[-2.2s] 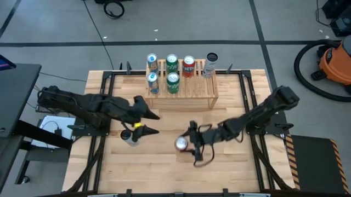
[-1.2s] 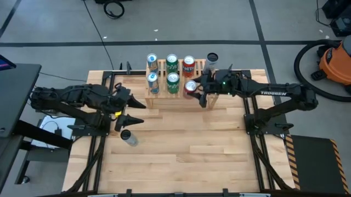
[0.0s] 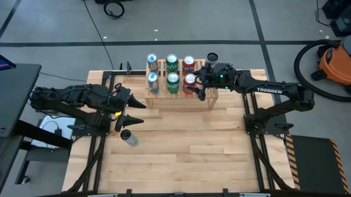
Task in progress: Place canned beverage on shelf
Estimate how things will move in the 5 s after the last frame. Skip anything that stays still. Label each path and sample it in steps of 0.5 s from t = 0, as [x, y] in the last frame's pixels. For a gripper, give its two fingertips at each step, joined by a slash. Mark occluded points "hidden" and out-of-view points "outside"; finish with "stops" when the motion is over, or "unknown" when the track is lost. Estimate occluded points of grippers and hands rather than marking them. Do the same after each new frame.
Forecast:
robot's left gripper: [146, 108]/[144, 121] [146, 108]/[144, 121] [146, 108]/[144, 121] [141, 107]/[139, 121] [135, 105]/[134, 118] [124, 110]/[124, 123] [125, 121]/[121, 134] [126, 121]/[121, 135] [124, 122]/[120, 135] [126, 123]/[124, 136] [128, 124]/[128, 137]
robot's right gripper: [186, 87]/[190, 73] [187, 85]/[190, 71] [193, 83]/[196, 67] [195, 122]/[190, 106] [182, 144]/[177, 127] [172, 151]/[168, 134] [169, 148]/[166, 132] [169, 147]/[166, 130] [167, 142]/[166, 126] stops

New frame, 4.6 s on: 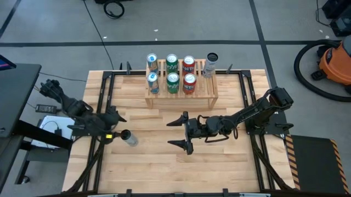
silver can with black lid: [129, 138] [131, 138] [130, 138] [130, 138] [130, 138] [132, 138] [141, 135] [153, 131] [163, 129] [170, 128] [170, 128]
robot's left gripper: [127, 122]/[126, 135] [128, 124]/[128, 137] [128, 128]/[127, 141] [130, 129]/[130, 142] [132, 130]/[131, 143] [132, 132]/[132, 142] [139, 126]/[139, 136] [150, 122]/[149, 133] [162, 120]/[162, 131] [167, 120]/[168, 130] [167, 119]/[168, 129]
robot's right gripper: [167, 141]/[166, 125] [167, 141]/[166, 125] [167, 142]/[166, 125] [168, 143]/[166, 127] [169, 145]/[166, 129] [168, 146]/[166, 130] [168, 144]/[167, 128] [165, 135]/[167, 120] [167, 138]/[166, 123] [170, 140]/[167, 125] [170, 137]/[168, 127]

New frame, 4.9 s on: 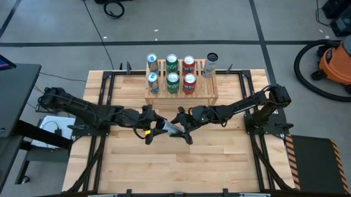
silver can with black lid: [171, 128] [170, 128] [173, 122] [194, 95] [210, 87] [210, 86] [208, 85] [208, 84] [209, 82] stops
robot's left gripper: [167, 119]/[168, 129] [168, 117]/[169, 129] [165, 116]/[164, 129] [152, 112]/[151, 125] [149, 111]/[148, 124] stops
robot's right gripper: [170, 137]/[167, 126] [169, 136]/[168, 126] [171, 130]/[171, 120] [187, 106]/[190, 95] [208, 90]/[213, 80] [207, 92]/[211, 83] [203, 89]/[207, 80] [203, 87]/[208, 77] [203, 87]/[208, 77] [203, 86]/[210, 75] [206, 84]/[214, 72]

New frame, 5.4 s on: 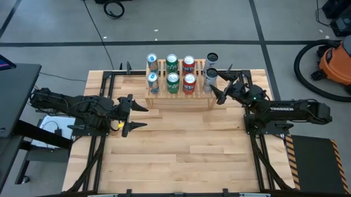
robot's right gripper: [210, 84]/[217, 72] [214, 95]/[215, 82] [214, 102]/[212, 87] [217, 91]/[223, 78] [208, 87]/[217, 76] [204, 82]/[215, 72] [205, 81]/[214, 74] [207, 83]/[212, 74] stops

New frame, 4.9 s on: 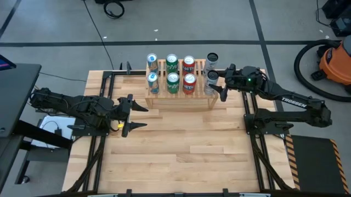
robot's left gripper: [148, 111]/[147, 124] [148, 111]/[147, 124] [148, 111]/[147, 124] [132, 98]/[133, 111] [127, 98]/[129, 109] [136, 105]/[138, 116] [139, 112]/[140, 123] [140, 122]/[138, 134] stops
robot's right gripper: [208, 85]/[212, 74] [208, 86]/[213, 74] [215, 84]/[220, 70] [232, 86]/[234, 73] [247, 94]/[249, 80] [231, 101]/[231, 87] [222, 105]/[223, 91] [219, 109]/[220, 95] [217, 103]/[221, 91] [218, 97]/[225, 86] [218, 97]/[224, 86]

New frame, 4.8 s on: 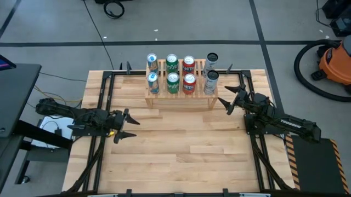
robot's left gripper: [140, 125]/[137, 136] [140, 124]/[136, 135] [139, 122]/[136, 133] [138, 113]/[137, 123] stops
robot's right gripper: [218, 97]/[224, 86] [218, 97]/[225, 86] [219, 99]/[224, 87] [218, 111]/[220, 98] [220, 123]/[218, 108] stops

